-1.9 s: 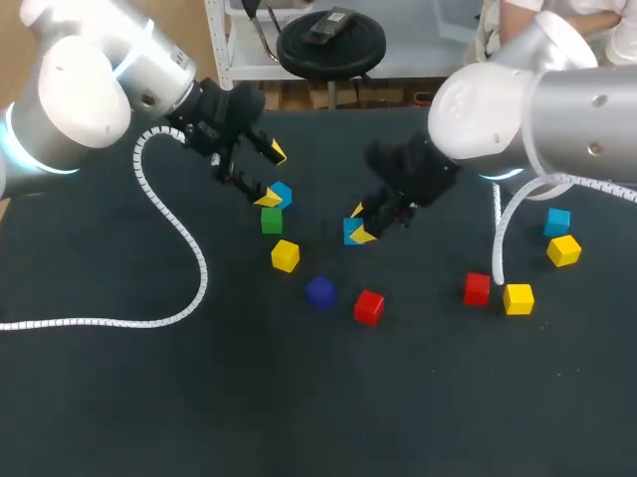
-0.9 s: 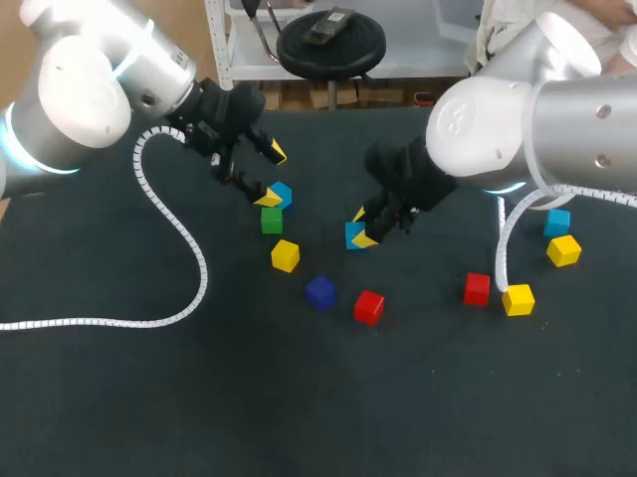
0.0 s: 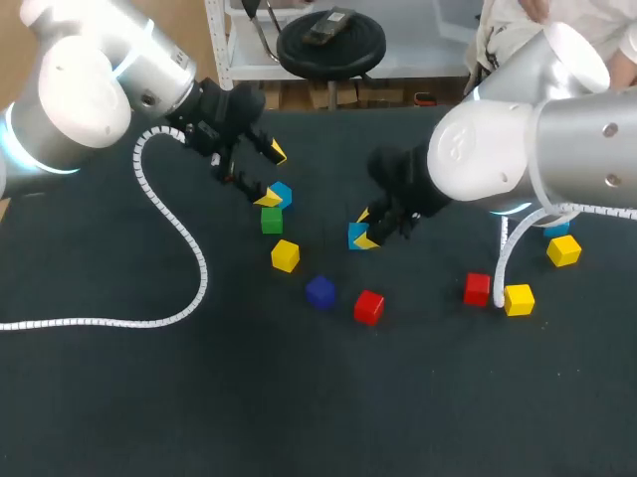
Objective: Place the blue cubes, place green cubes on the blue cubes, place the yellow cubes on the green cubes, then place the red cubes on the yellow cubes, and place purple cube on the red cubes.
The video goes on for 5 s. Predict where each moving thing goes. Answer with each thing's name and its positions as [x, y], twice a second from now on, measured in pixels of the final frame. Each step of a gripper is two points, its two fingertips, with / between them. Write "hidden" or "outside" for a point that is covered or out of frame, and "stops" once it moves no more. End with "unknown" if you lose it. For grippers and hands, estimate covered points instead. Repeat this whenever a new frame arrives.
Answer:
robot's right gripper: [360, 244]/[361, 230] [359, 243]/[360, 229] [358, 242]/[358, 228] [357, 248]/[359, 226] [371, 229]/[374, 190] [376, 229]/[373, 189] [364, 233]/[360, 204] [363, 239]/[357, 201] [359, 239]/[352, 202] [356, 229]/[353, 216] [360, 231]/[358, 218]

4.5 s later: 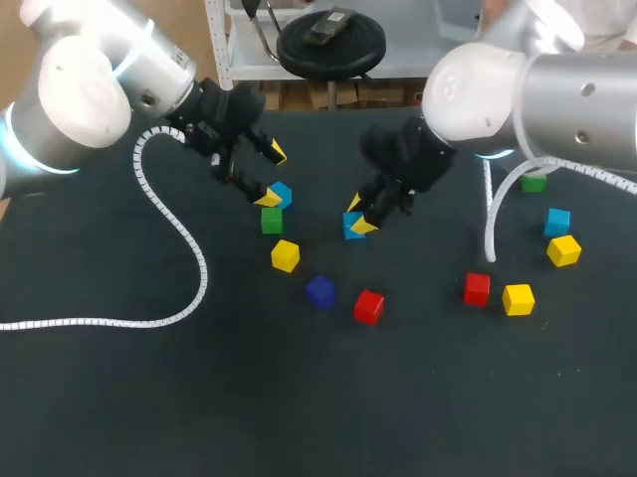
robot's right gripper: [356, 229]/[353, 216] [360, 231]/[358, 218] [358, 240]/[356, 226] [359, 240]/[357, 227] [358, 241]/[357, 228] [359, 250]/[356, 219] [382, 219]/[384, 180] [433, 204]/[433, 161] [490, 203]/[492, 160] [544, 227]/[550, 183] [562, 234]/[572, 188]

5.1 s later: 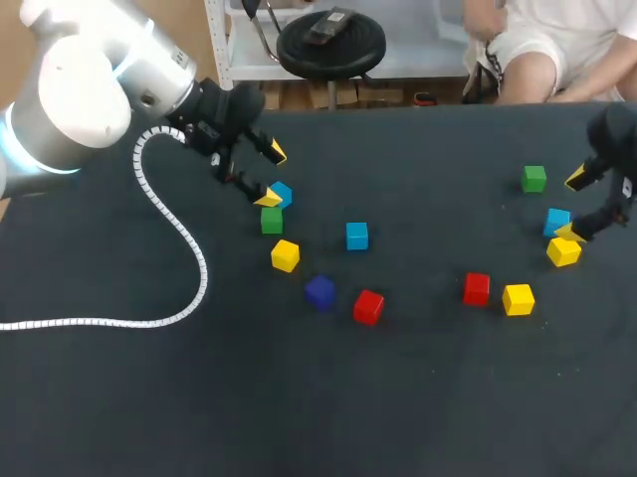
light blue cube: [557, 223] [557, 223] [557, 223] [557, 223] [557, 221] [555, 218] [554, 215] [553, 216] [543, 212] [531, 206] [517, 202]
robot's right gripper: [562, 234]/[572, 188] [566, 235]/[577, 190] [599, 224]/[599, 180] [589, 217]/[586, 176] [561, 223]/[566, 184] [561, 220]/[564, 187] [564, 224]/[559, 202] [557, 223]/[553, 210] [554, 222]/[551, 209] [538, 214]/[535, 201] [519, 210]/[516, 195]

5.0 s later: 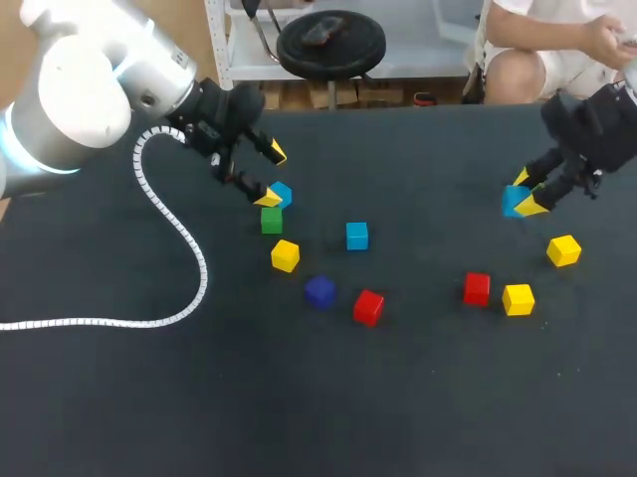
light blue cube: [517, 202] [508, 208] [508, 208] [454, 220] [413, 228] [398, 232] [394, 237] [390, 238] [386, 236] stops
robot's right gripper: [519, 210]/[516, 195] [510, 216]/[506, 201] [510, 216]/[506, 201] [465, 225]/[461, 209] [412, 237]/[408, 223] [400, 241]/[398, 228] [393, 247]/[391, 234] [391, 243]/[389, 230] [387, 240]/[385, 227] stops

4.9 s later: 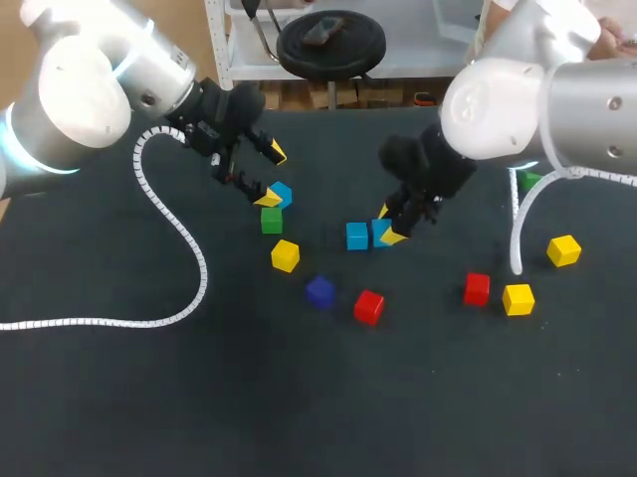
robot's right gripper: [386, 240]/[383, 227] [385, 240]/[382, 227] [387, 239]/[384, 226] [389, 242]/[386, 229] [386, 240]/[383, 227] [388, 238]/[386, 225] [387, 241]/[385, 228] [387, 241]/[385, 228] [389, 253]/[382, 217] [387, 240]/[385, 226] [389, 241]/[386, 228]

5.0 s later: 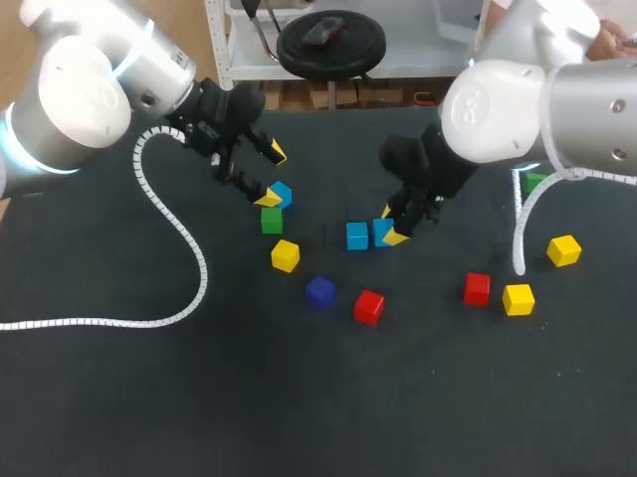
robot's left gripper: [281, 162]/[276, 201] [281, 162]/[276, 201] [281, 162]/[276, 201] [281, 162]/[276, 201] [281, 162]/[276, 201] [281, 162]/[276, 201] [281, 162]/[276, 201] [281, 162]/[276, 201] [281, 162]/[276, 201] [269, 129]/[269, 169] [269, 149]/[277, 180]
robot's right gripper: [389, 241]/[386, 228] [388, 242]/[385, 229] [388, 242]/[385, 229] [390, 245]/[386, 227] [406, 242]/[398, 204] [446, 221]/[441, 183] [459, 223]/[455, 184] [478, 223]/[471, 183] stops

